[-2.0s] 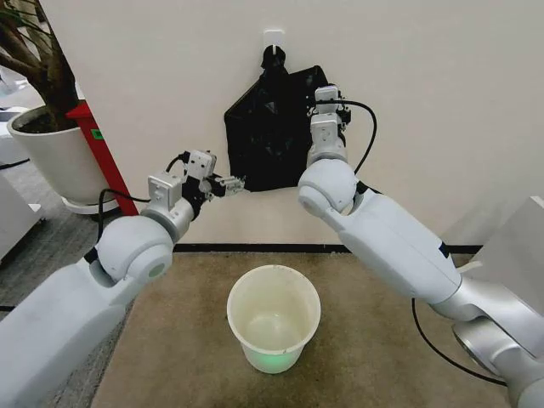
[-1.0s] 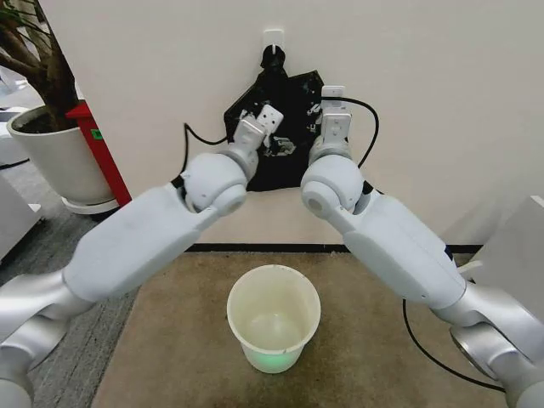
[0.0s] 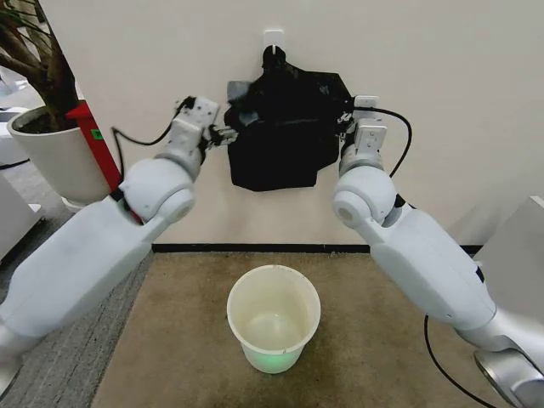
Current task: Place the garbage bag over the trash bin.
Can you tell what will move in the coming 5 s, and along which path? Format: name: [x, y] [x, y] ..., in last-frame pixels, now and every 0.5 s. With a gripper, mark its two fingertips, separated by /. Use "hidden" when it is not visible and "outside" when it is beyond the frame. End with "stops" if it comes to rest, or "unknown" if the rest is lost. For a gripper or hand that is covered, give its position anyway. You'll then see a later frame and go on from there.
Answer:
black garbage bag: [286, 122] [286, 123] [284, 124] [290, 124] [291, 124] [291, 123] [292, 123] [294, 122] [296, 121] [298, 120] [297, 138]
robot's left gripper: [233, 110]/[264, 132] [189, 105]/[227, 122] [239, 96]/[276, 119] [266, 108]/[296, 132] [219, 91]/[254, 112] [200, 97]/[237, 115] [273, 105]/[306, 128] [276, 112]/[305, 130] [276, 124]/[287, 130] [253, 107]/[253, 107] [226, 127]/[227, 127]
robot's right gripper: [352, 94]/[352, 94] [358, 101]/[358, 101] [349, 108]/[349, 108] [348, 116]/[347, 116] [368, 119]/[368, 119] [370, 118]/[370, 118] [362, 128]/[361, 128] [374, 130]/[373, 130] [381, 126]/[380, 126] [384, 128]/[384, 128] [360, 126]/[360, 126]

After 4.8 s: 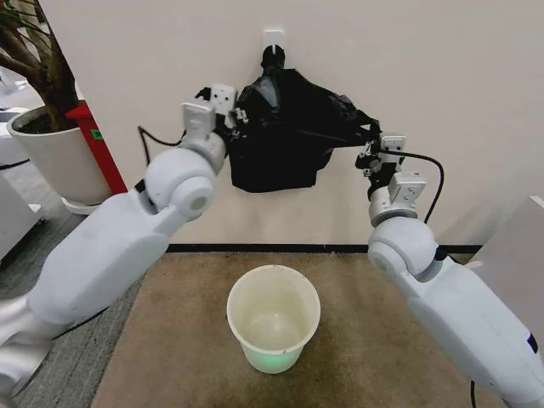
black garbage bag: [298, 120] [296, 166] [292, 208] [288, 242] [282, 274] [270, 293] [269, 320] [275, 331] [275, 337] [273, 326] [271, 325]
robot's left gripper: [239, 104]/[239, 104] [216, 180]/[216, 181] [251, 199]/[252, 199] [230, 225]/[230, 225] [233, 247]/[234, 247] [222, 283]/[222, 283] [206, 318]/[206, 318] [208, 329]/[209, 329] [213, 334]/[213, 334] [213, 316]/[213, 316] [218, 312]/[219, 312]
robot's right gripper: [371, 126]/[370, 126] [353, 177]/[353, 177] [366, 187]/[366, 187] [348, 225]/[348, 225] [327, 257]/[327, 257] [319, 287]/[319, 286] [338, 320]/[338, 320] [338, 346]/[338, 346] [339, 345]/[339, 345] [332, 319]/[332, 319] [320, 322]/[320, 322]

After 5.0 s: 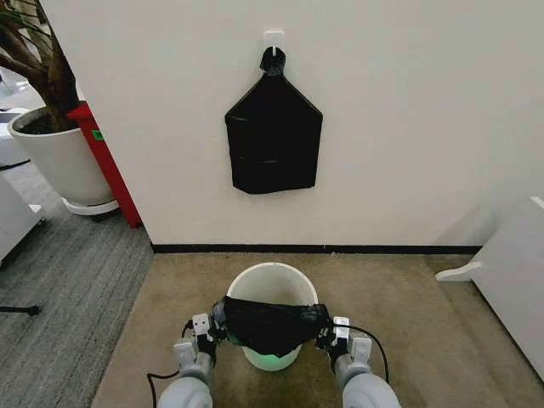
robot's left gripper: [218, 312]/[219, 312] [214, 315]/[219, 314] [204, 332]/[227, 331] [199, 353]/[230, 352] [160, 346]/[191, 340] [153, 325]/[184, 317] [175, 311]/[208, 309] [182, 318]/[215, 321] [188, 318]/[221, 321] [188, 318]/[220, 322] [196, 319]/[227, 324]
robot's right gripper: [320, 322]/[320, 322] [326, 326]/[320, 325] [339, 331]/[314, 330] [347, 344]/[313, 342] [346, 342]/[312, 340] [347, 328]/[311, 328] [336, 311]/[301, 312] [329, 308]/[295, 311] stops

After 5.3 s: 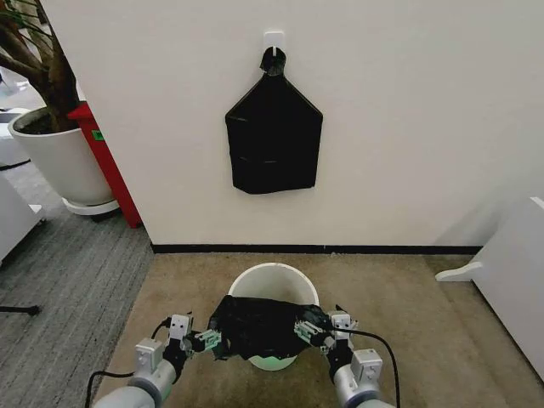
black garbage bag: [269, 327] [269, 327] [269, 326] [269, 321] [270, 319] stops
robot's left gripper: [190, 315]/[222, 320] [190, 311]/[222, 315] [190, 306]/[221, 310] [184, 291]/[214, 295] [181, 288]/[211, 292] [184, 289]/[211, 295] [183, 287]/[210, 294] [188, 285]/[214, 292] [189, 286]/[216, 293] [195, 289]/[221, 301] [184, 294]/[214, 298]
robot's right gripper: [331, 305]/[297, 306] [332, 309]/[299, 313] [340, 302]/[307, 306] [344, 291]/[312, 295] [343, 289]/[312, 292] [342, 291]/[310, 291] [348, 290]/[317, 290] [354, 287]/[324, 288] [351, 288]/[321, 289] [349, 292]/[318, 293] [352, 262]/[318, 266]

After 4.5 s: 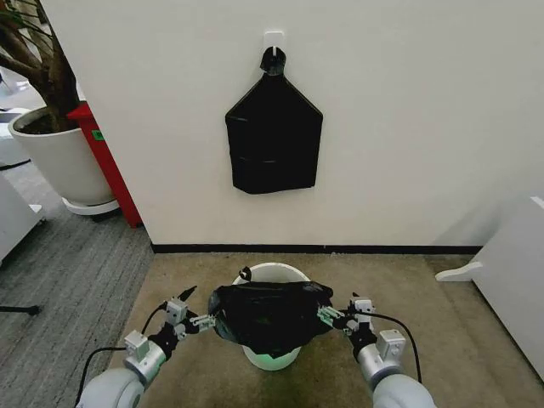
black garbage bag: [271, 315] [271, 315] [271, 315] [271, 315] [271, 315] [269, 309] [264, 300] [260, 289] [264, 277] [269, 275] [271, 284]
white plastic trash bin: [271, 315] [271, 315] [271, 315] [271, 315] [271, 315] [269, 312] [265, 303] [261, 291] [267, 279] [277, 279] [281, 288]
robot's left gripper: [195, 289]/[221, 301] [184, 294]/[214, 298] [160, 313]/[193, 301] [150, 308]/[184, 292] [151, 289]/[183, 273] [153, 285]/[186, 269] [155, 283]/[188, 268] [156, 282]/[189, 268] [156, 283]/[189, 268] [156, 281]/[189, 266] [155, 287]/[188, 272]
robot's right gripper: [349, 292]/[318, 293] [352, 262]/[318, 266] [322, 247]/[296, 261] [302, 254]/[279, 269] [297, 265]/[274, 277] [291, 270]/[277, 276] [284, 268]/[283, 269] [286, 264]/[286, 264] [301, 247]/[301, 247] [322, 261]/[322, 260] [322, 294]/[322, 294]

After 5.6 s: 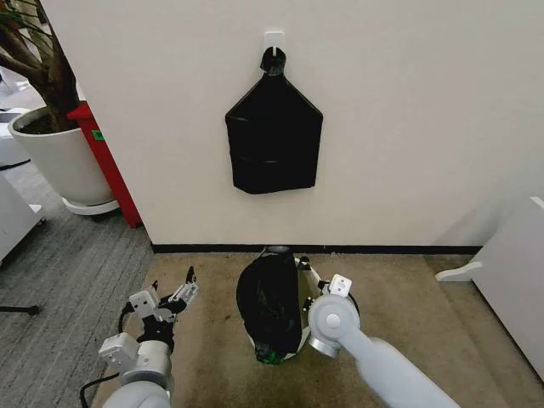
black garbage bag: [269, 304] [269, 304] [269, 304] [269, 304] [269, 304] [269, 304] [269, 304] [269, 304] [269, 304] [265, 309] [262, 313]
robot's left gripper: [156, 283]/[189, 269] [162, 274]/[195, 262] [177, 262]/[209, 259] [215, 261]/[245, 266] [219, 270]/[250, 277] [216, 280]/[247, 286] [228, 281]/[258, 288] [218, 281]/[249, 287] [225, 287]/[254, 293] [233, 289]/[260, 295] [241, 296]/[253, 298]
robot's right gripper: [319, 308]/[314, 305] [333, 300]/[312, 291] [358, 254]/[323, 253] [414, 232]/[378, 240] [391, 280]/[355, 279] [390, 285]/[356, 282] [396, 290]/[361, 286] [393, 293]/[358, 289] [396, 292]/[361, 287] stops

